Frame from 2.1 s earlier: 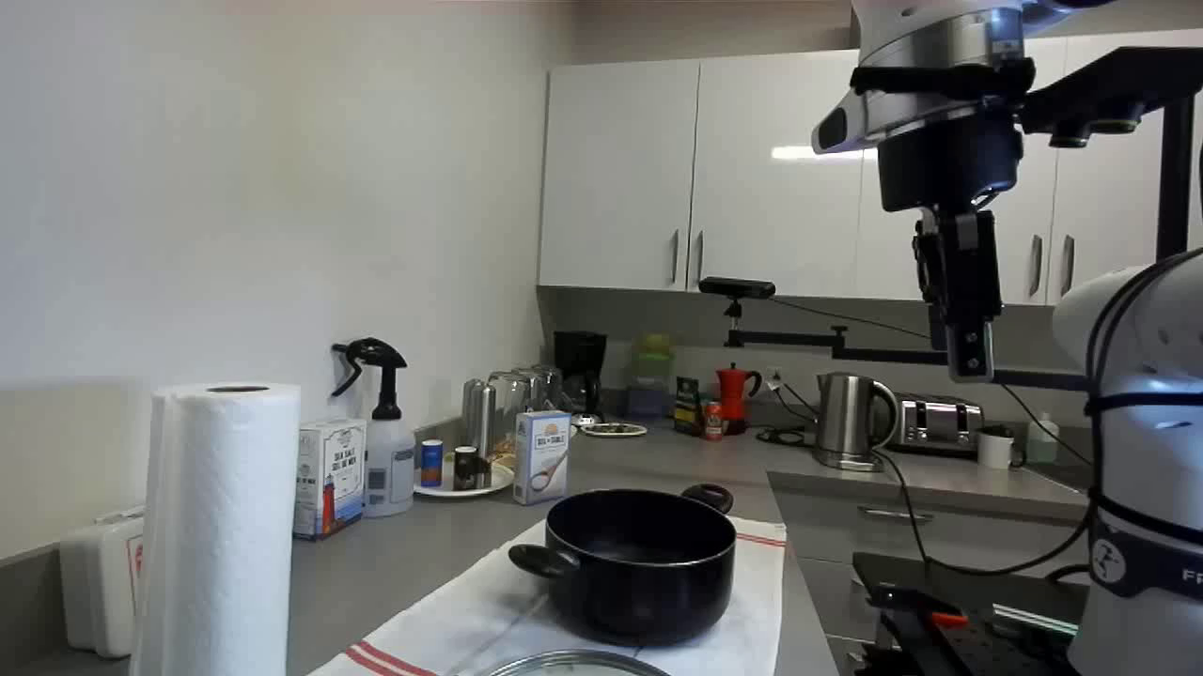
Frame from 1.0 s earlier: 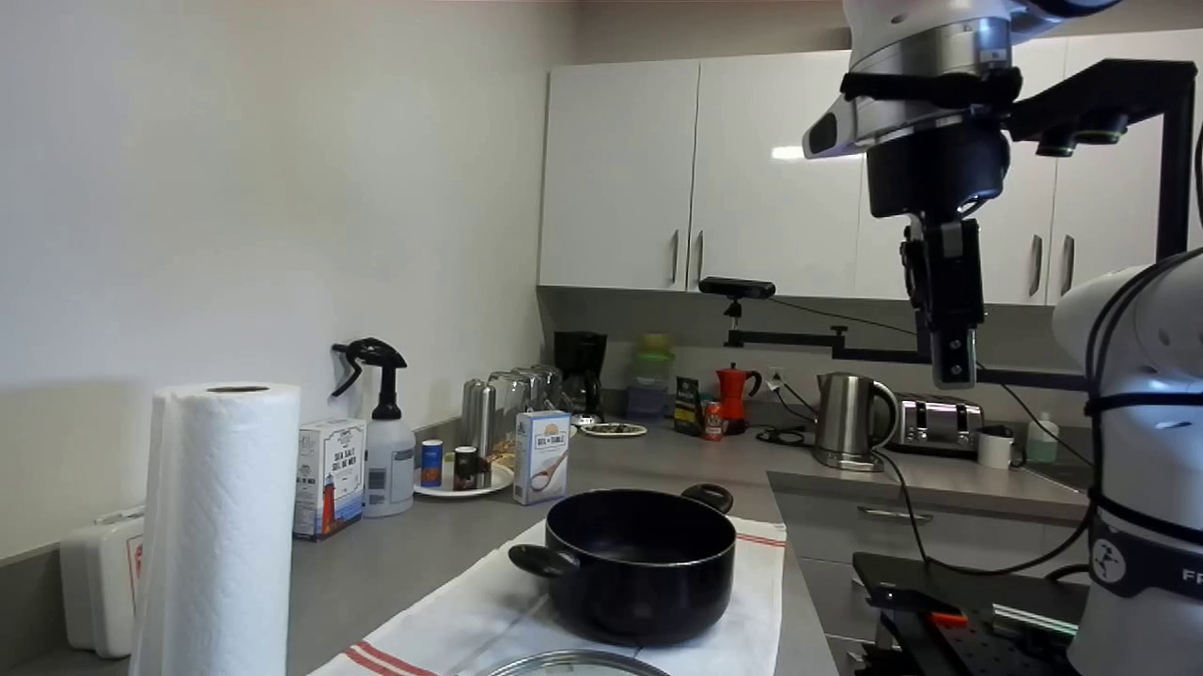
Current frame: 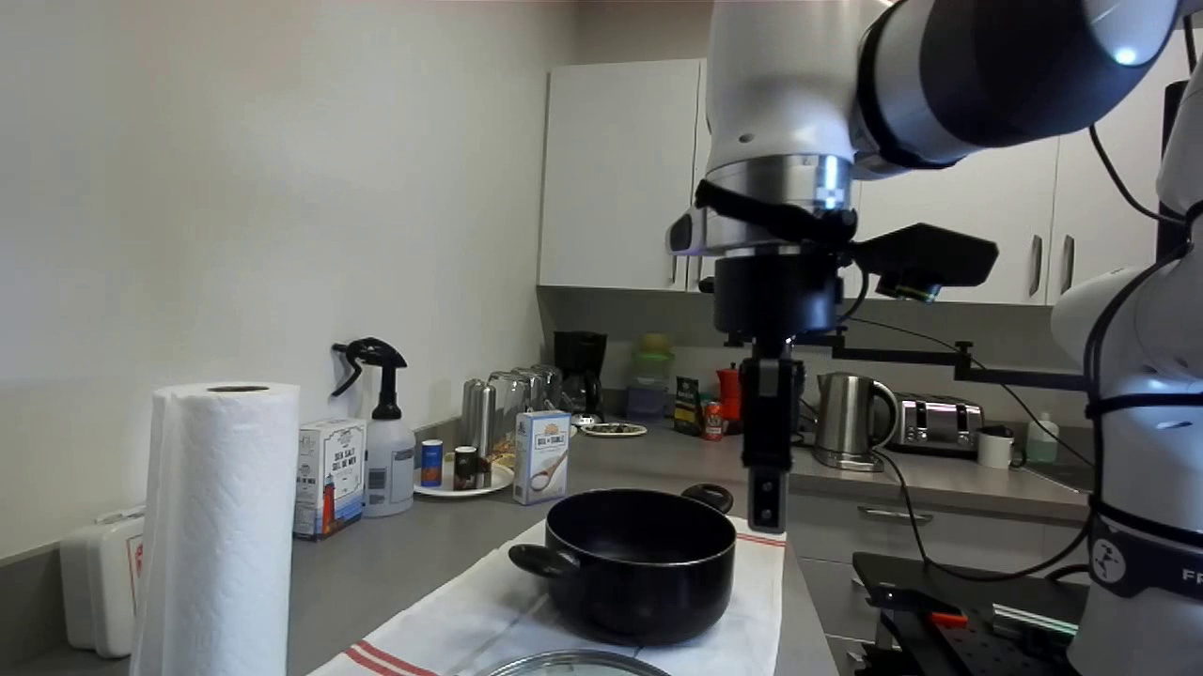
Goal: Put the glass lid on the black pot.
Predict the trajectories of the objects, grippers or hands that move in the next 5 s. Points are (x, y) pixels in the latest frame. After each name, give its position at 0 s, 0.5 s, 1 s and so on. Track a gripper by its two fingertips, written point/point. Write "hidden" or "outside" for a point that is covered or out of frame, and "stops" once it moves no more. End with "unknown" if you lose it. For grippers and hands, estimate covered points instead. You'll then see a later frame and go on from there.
glass lid with black knob: (571, 672) (571, 672) (571, 672) (571, 672) (571, 672) (571, 672) (571, 672) (571, 672) (571, 672) (579, 669) (616, 650)
gripper: (766, 476)/(761, 527) (689, 552)/(667, 611) (659, 619)/outside (631, 657)/outside (606, 664)/outside (600, 673)/outside (603, 674)/outside outside outside outside outside

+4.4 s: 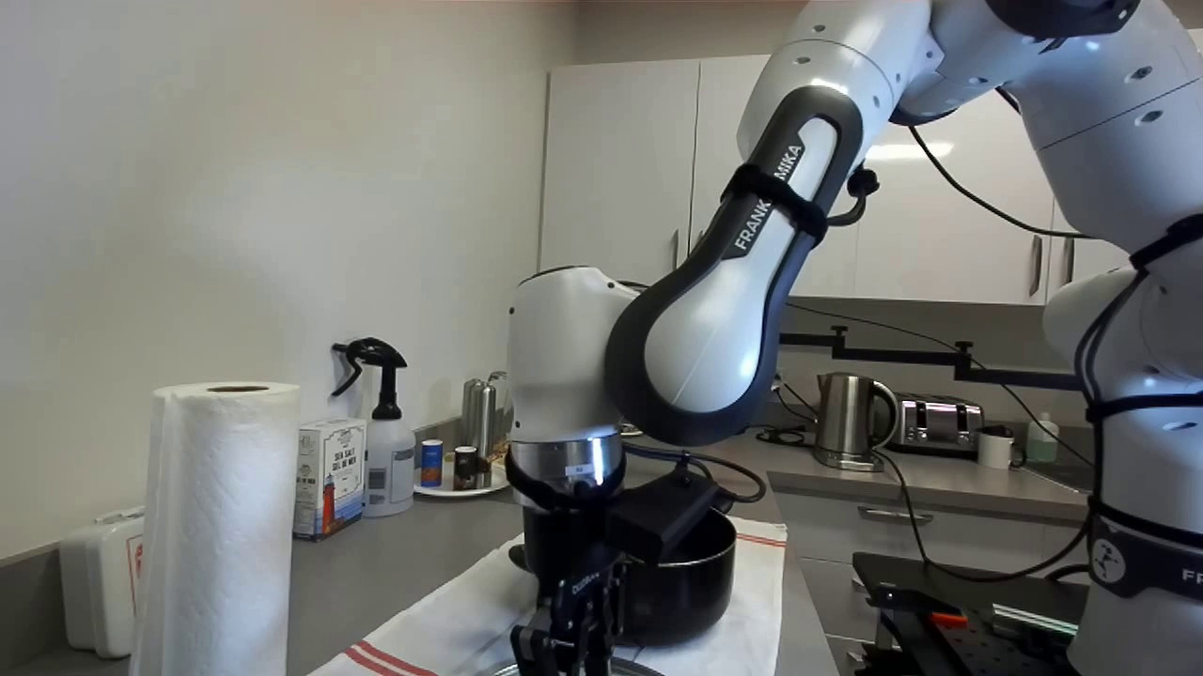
glass lid with black knob: (571, 672) (608, 654) (645, 635) (656, 571) (664, 499) (655, 494) (647, 488) (640, 497) (634, 505) (631, 513) (630, 519)
gripper: outside outside (659, 592)/(643, 628) (677, 480)/(656, 500) (676, 451)/(651, 463) (677, 443)/(650, 450) (663, 455)/(636, 461) (651, 466)/(623, 471) (646, 478)/(618, 484) (645, 480)/(616, 484) (644, 489)/(614, 491)

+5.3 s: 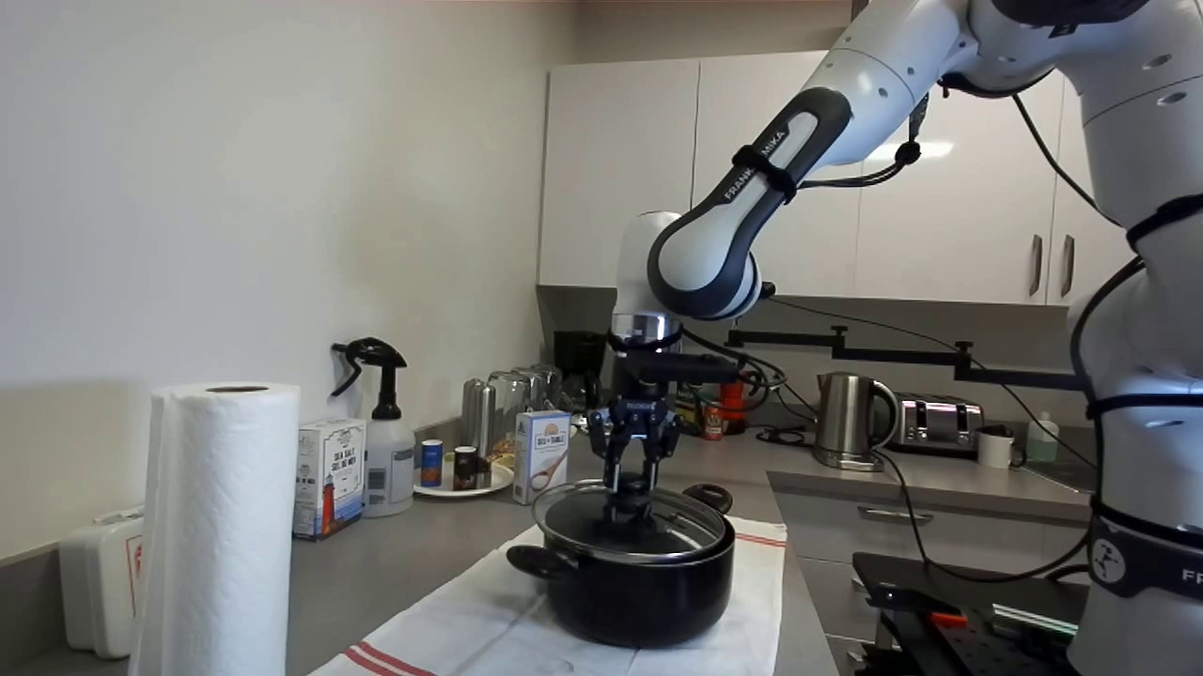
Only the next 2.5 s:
gripper: (644, 489)/(614, 491) (648, 489)/(617, 490) (657, 490)/(626, 491) (659, 488)/(630, 492) (660, 488)/(631, 494) (670, 483)/(621, 491)

